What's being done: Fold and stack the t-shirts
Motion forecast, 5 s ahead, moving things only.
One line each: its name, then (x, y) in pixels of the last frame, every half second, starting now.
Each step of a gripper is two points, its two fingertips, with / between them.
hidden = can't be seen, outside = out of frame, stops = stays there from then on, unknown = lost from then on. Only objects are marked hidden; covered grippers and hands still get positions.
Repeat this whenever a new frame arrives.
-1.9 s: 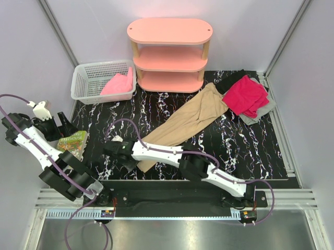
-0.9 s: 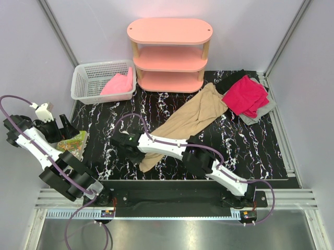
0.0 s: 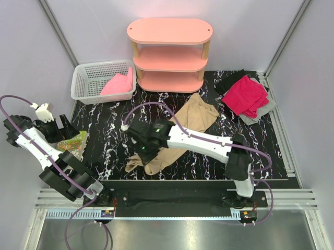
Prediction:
robot's left gripper: (64, 135)/(79, 131) (65, 135)/(80, 131) (66, 135)/(81, 132) (67, 136)/(82, 133) (68, 136)/(83, 134) (69, 137)/(84, 136) stops
robot's right gripper: (145, 163)/(145, 163) (164, 145)/(164, 145) (178, 134)/(178, 134) (178, 135)/(188, 134) (175, 114)/(188, 113) (154, 133)/(162, 137) (157, 139)/(166, 144) (158, 143)/(170, 146) (162, 154)/(174, 158) (159, 166)/(172, 152) (164, 162)/(172, 148)

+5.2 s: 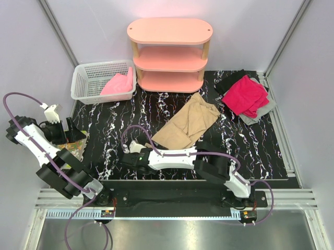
tan t-shirt: (183, 130) (183, 130) (183, 130) (178, 135) (173, 140) (168, 145) (171, 139) (173, 135) stops
robot's left gripper: (72, 137)/(86, 136) (72, 137)/(86, 136) (71, 137)/(85, 135) (71, 136)/(85, 135) (70, 136)/(84, 134) (70, 135)/(84, 134) (70, 134)/(84, 133) (71, 134)/(84, 133) (76, 132)/(90, 133) stops
robot's right gripper: (159, 162)/(167, 148) (155, 162)/(162, 148) (159, 155)/(164, 148) (161, 153)/(161, 153) (141, 160)/(141, 160) (160, 145)/(160, 145) (173, 128)/(173, 128) (180, 127)/(191, 127) (184, 108)/(201, 108) (170, 124)/(182, 131) (176, 130)/(186, 139)

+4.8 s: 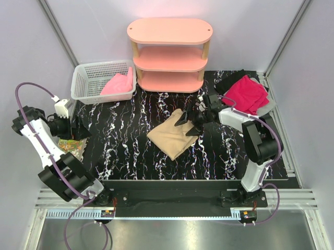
robot's left gripper: (77, 132)/(91, 134) (77, 133)/(91, 135) (78, 134)/(92, 135) (78, 134)/(92, 136) (102, 133)/(114, 140) (104, 132)/(117, 136) (125, 133)/(137, 141) (148, 133)/(159, 142) (154, 141)/(165, 148) (154, 139)/(165, 147) (153, 138)/(163, 147)
robot's right gripper: (176, 126)/(186, 134) (177, 130)/(187, 139) (169, 111)/(177, 119) (165, 121)/(172, 130) (181, 105)/(187, 114) (171, 117)/(184, 120) (187, 119)/(200, 122) (181, 118)/(190, 124) (180, 122)/(187, 129) (174, 134)/(182, 139) (178, 140)/(179, 141)

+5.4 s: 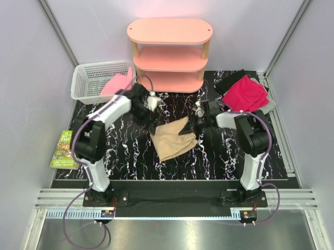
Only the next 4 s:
tan t-shirt: (174, 140) (211, 101) (226, 88) (242, 83) (243, 90) (245, 92) stops
robot's left gripper: (143, 127)/(154, 134) (112, 109)/(126, 116) (110, 118)/(124, 124) (107, 118)/(121, 124) (105, 118)/(119, 124) (103, 119)/(117, 125) stops
robot's right gripper: (180, 135)/(181, 135) (216, 97)/(217, 98) (233, 71)/(234, 73) (247, 80)/(248, 82) (251, 91)/(258, 103) (266, 87)/(276, 101) (245, 68)/(250, 81) (239, 80)/(244, 93) (243, 69)/(248, 82)

